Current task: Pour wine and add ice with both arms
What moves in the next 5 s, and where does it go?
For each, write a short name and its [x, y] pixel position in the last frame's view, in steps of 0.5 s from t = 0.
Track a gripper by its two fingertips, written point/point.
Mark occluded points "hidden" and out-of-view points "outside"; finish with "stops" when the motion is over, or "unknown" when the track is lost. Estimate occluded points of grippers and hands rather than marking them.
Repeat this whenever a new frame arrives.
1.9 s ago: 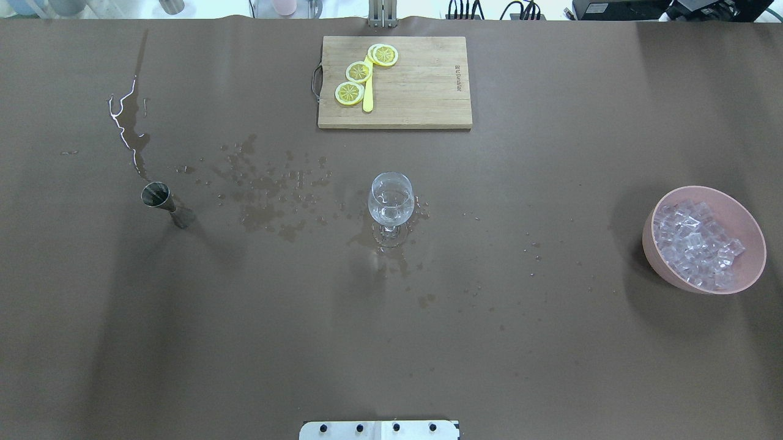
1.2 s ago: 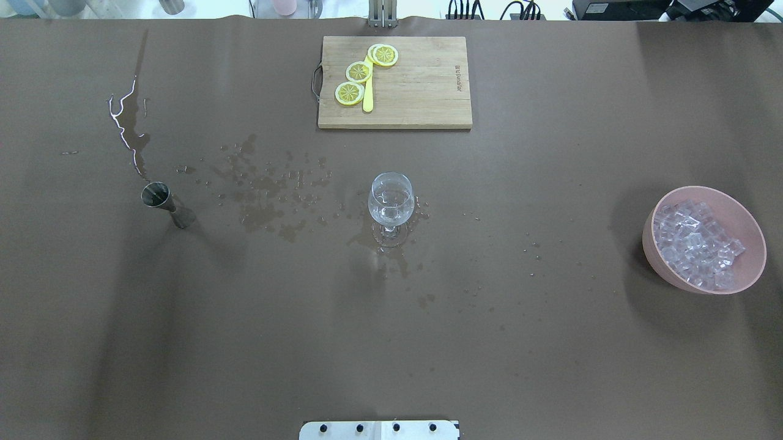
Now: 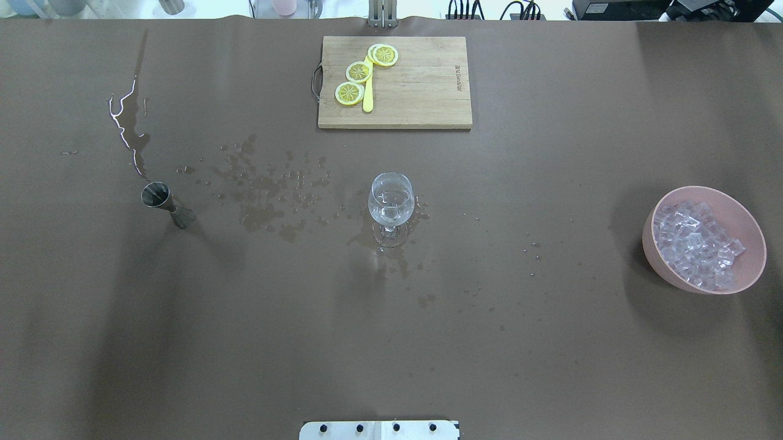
robot's left gripper: outside outside outside/[14, 128] [52, 134]/[81, 153] [73, 150]/[98, 176] [81, 156]/[107, 182] [112, 186]/[132, 214] [128, 195]/[148, 224] [158, 203]/[180, 231] [159, 192]/[185, 218] [168, 191]/[194, 217]

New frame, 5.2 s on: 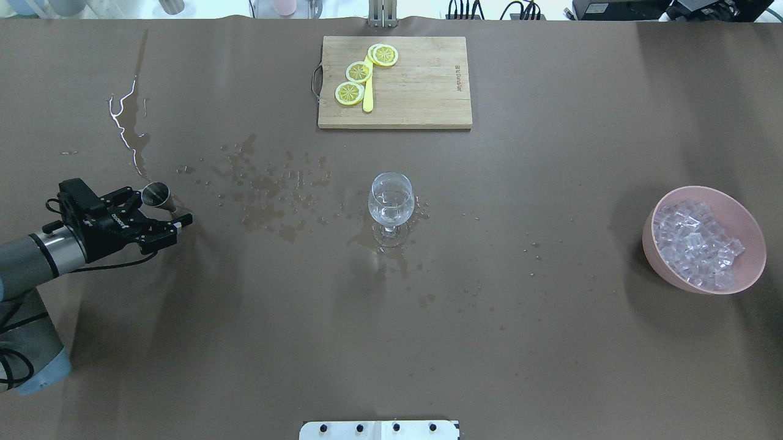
steel jigger: [169, 205] [168, 205] [168, 205] [181, 199] [206, 187] [231, 175] [255, 166] [277, 161] [300, 157] [315, 160] [331, 163]
robot's left gripper: [163, 190]/[190, 215] [161, 188]/[190, 212] [168, 190]/[191, 208] [177, 193]/[190, 203] [187, 192]/[194, 198] [213, 183]/[220, 188] [274, 156]/[281, 162] [299, 142]/[307, 148] [307, 145]/[316, 152] [315, 154]/[324, 162] [337, 150]/[345, 159]

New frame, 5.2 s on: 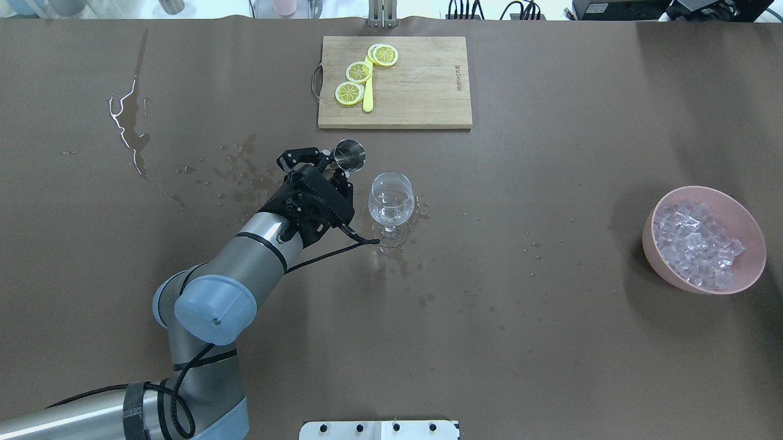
steel jigger: [339, 165] [340, 167] [346, 171] [348, 165] [349, 159] [347, 157] [353, 158] [355, 157] [314, 127] [222, 96] [155, 101]
robot's left gripper: [340, 149]/[348, 158] [345, 157]/[352, 167] [349, 155]/[354, 165] [349, 146]/[354, 156] [348, 141]/[351, 151] [346, 138]/[347, 148] [353, 138]/[353, 147] [354, 136]/[353, 144] [323, 107]/[329, 117] [221, 82]/[233, 90] [150, 93]/[162, 96]
robot's right gripper: outside outside outside outside outside outside outside outside outside [782, 171]/outside outside

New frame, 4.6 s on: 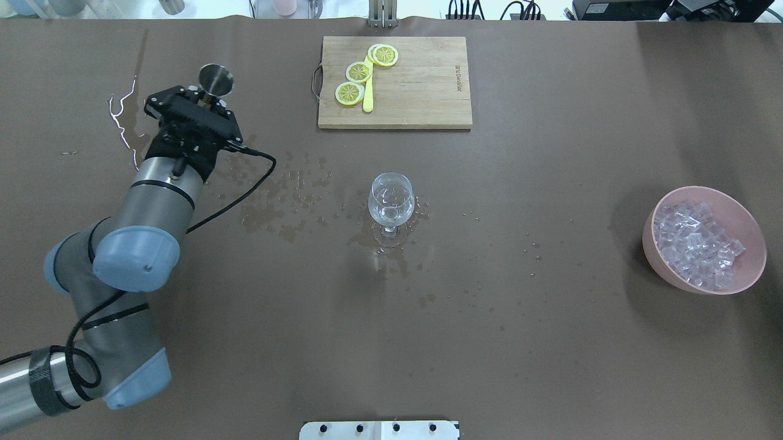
steel jigger: [209, 93] [148, 102] [107, 102] [74, 114] [40, 123] [33, 130] [35, 138] [38, 141] stops
robot's left gripper: [209, 82]/[221, 89] [146, 96]/[158, 99] [107, 102]/[118, 103] [77, 121]/[86, 122] [38, 127]/[48, 127] [37, 130]/[48, 131] [36, 137]/[51, 138] [23, 142]/[61, 145] [17, 172]/[59, 176] outside outside
robot's right gripper: [782, 170]/outside outside [762, 134]/outside [739, 126]/[776, 113] [736, 129]/[772, 116] [734, 131]/[771, 119] [734, 131]/[770, 119] [733, 131]/[770, 119] [732, 126]/[769, 115] [707, 125]/[746, 115] [687, 176]/[727, 167]

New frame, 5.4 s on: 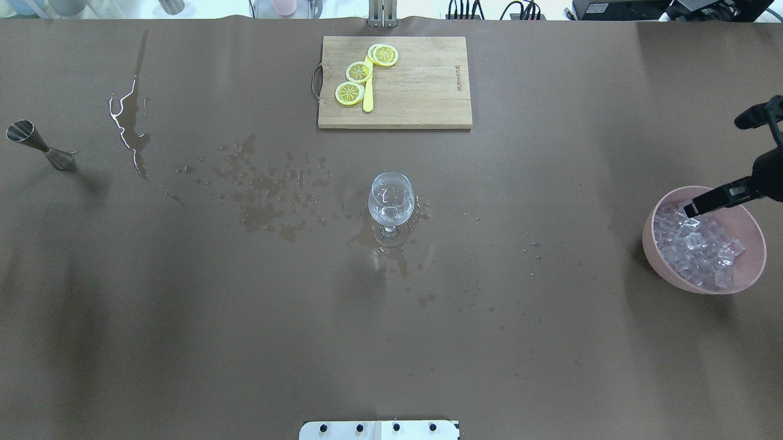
clear ice cube: [691, 244] [691, 244] [691, 244] [691, 244] [684, 239] [627, 193] [518, 170] [457, 182] [404, 195] [391, 202] [391, 203]
robot's right gripper: [677, 232]/[713, 219] [677, 250]/[705, 227] [680, 250]/[704, 229] [684, 248]/[697, 235] [685, 244]/[693, 237] [662, 206]/[671, 199] [520, 167]/[533, 164] [387, 173]/[402, 174] [372, 172]/[389, 173] [416, 156]/[464, 155] [606, 117]/[649, 103]

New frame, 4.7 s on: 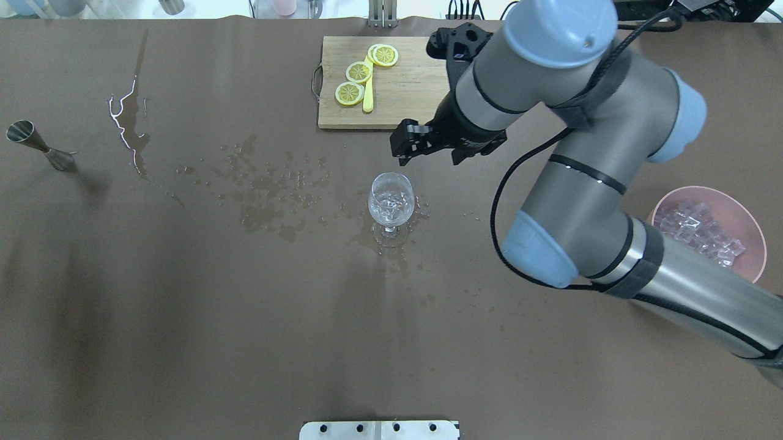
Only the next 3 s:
robot's right gripper: [481, 138]/[529, 133] [688, 106]/[729, 91] outside outside stops

